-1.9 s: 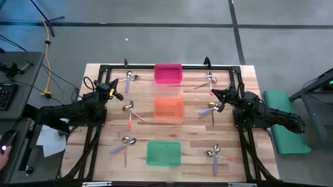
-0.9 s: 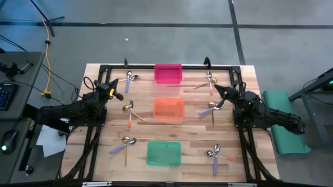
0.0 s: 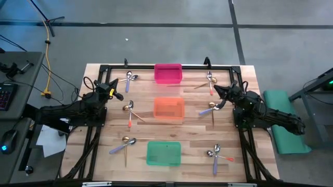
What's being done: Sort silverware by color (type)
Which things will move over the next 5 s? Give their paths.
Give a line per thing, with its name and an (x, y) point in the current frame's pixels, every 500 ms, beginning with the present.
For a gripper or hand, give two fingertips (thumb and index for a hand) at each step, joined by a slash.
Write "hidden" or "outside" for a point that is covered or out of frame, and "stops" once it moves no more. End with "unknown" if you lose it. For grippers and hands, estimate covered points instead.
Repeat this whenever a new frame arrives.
robot's right gripper: (214, 86)/(214, 86) (215, 83)/(215, 83) (208, 83)/(208, 83) (204, 94)/(207, 93) (204, 92)/(207, 91) (199, 109)/(202, 104) (206, 116)/(207, 111) (207, 114)/(207, 108) (207, 114)/(207, 108) (205, 114)/(205, 111) (205, 113)/(205, 112)

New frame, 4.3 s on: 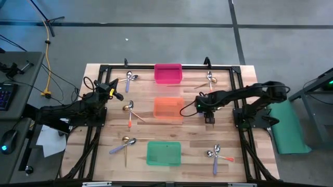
purple-handled spoon: (211, 109) (210, 113) (208, 117) (193, 128) (178, 126) (174, 120) (172, 113) (170, 106) stops
robot's right gripper: (205, 115)/(205, 110) (205, 113)/(205, 112) (202, 115)/(202, 114) (186, 127)/(186, 126) (171, 130)/(172, 129) (165, 105)/(166, 104) (165, 107)/(165, 106) (165, 107)/(165, 106) (166, 107)/(166, 103) (167, 113)/(167, 112) (170, 114)/(170, 114)

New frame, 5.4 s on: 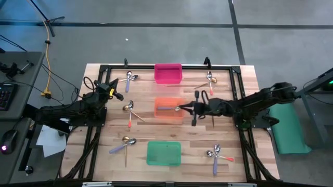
robot's left gripper: (118, 79)/(118, 79) (119, 79)/(120, 79) (131, 92)/(131, 92) (136, 96)/(136, 96) (137, 109)/(137, 111) (135, 119)/(135, 123) (136, 112)/(135, 117) (139, 110)/(138, 114) (138, 110)/(137, 114) (138, 112)/(137, 116) (135, 113)/(134, 116)
robot's right gripper: (179, 106)/(179, 106) (179, 95)/(179, 95) (180, 81)/(180, 81) stops

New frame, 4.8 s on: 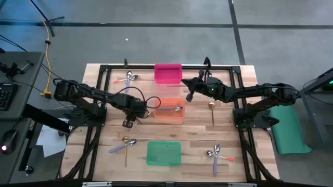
gold spoon: (132, 114) hidden hidden hidden hidden (166, 73) (166, 74) stops
human hand: outside outside outside outside (146, 184)/(144, 179) (149, 180)/(148, 172) (148, 179)/(147, 172) (147, 179)/(146, 172) (145, 180)/(145, 173) outside outside
robot's left gripper: (136, 114)/(135, 117) (134, 114)/(134, 116) (138, 107)/(138, 108) (151, 82)/(151, 82) (165, 67)/(165, 67) (168, 70)/(168, 70) (168, 71)/(168, 71) (167, 71)/(167, 72) (168, 68)/(168, 68) (160, 73)/(160, 74) (146, 105)/(146, 105)
robot's right gripper: (181, 80)/(181, 80) (181, 80)/(181, 80) (181, 80)/(181, 80) (181, 80)/(181, 80) (181, 80)/(181, 80) (181, 80)/(181, 80) (181, 80)/(181, 80) (181, 80)/(181, 80) (181, 81)/(181, 81) (181, 81)/(181, 81) (179, 108)/(179, 108)

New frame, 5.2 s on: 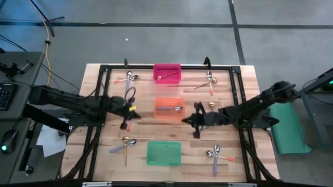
robot's left gripper: (141, 119)/(141, 119) (139, 137)/(139, 137) (146, 141)/(146, 141) (149, 138)/(149, 138) (142, 149)/(142, 149) (147, 146)/(147, 146) (149, 144)/(149, 144) (150, 143)/(150, 143) (152, 140)/(152, 140) (151, 140)/(151, 140) (150, 134)/(150, 134)
robot's right gripper: (182, 121)/(182, 121) (189, 140)/(189, 140) (187, 144)/(187, 144) (188, 148)/(188, 148) (186, 150)/(186, 150) (182, 152)/(182, 152) (181, 149)/(181, 149) (182, 146)/(182, 146) (183, 143)/(183, 143) (183, 140)/(183, 140) (189, 135)/(189, 135)

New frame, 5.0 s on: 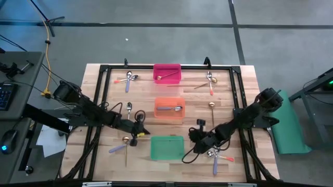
robot's left gripper: (150, 134)/(150, 134) (150, 123)/(150, 123) (151, 114)/(151, 114) (149, 94)/(149, 94) (138, 82)/(139, 84) (137, 75)/(138, 77) (137, 75)/(140, 77) (136, 75)/(139, 78) (134, 74)/(138, 76) (134, 75)/(137, 78) (133, 75)/(134, 75)
robot's right gripper: (189, 135)/(189, 135) (202, 109)/(202, 109) (194, 90)/(194, 90) (190, 76)/(190, 76) (183, 68)/(183, 68) (183, 70)/(183, 70) stops

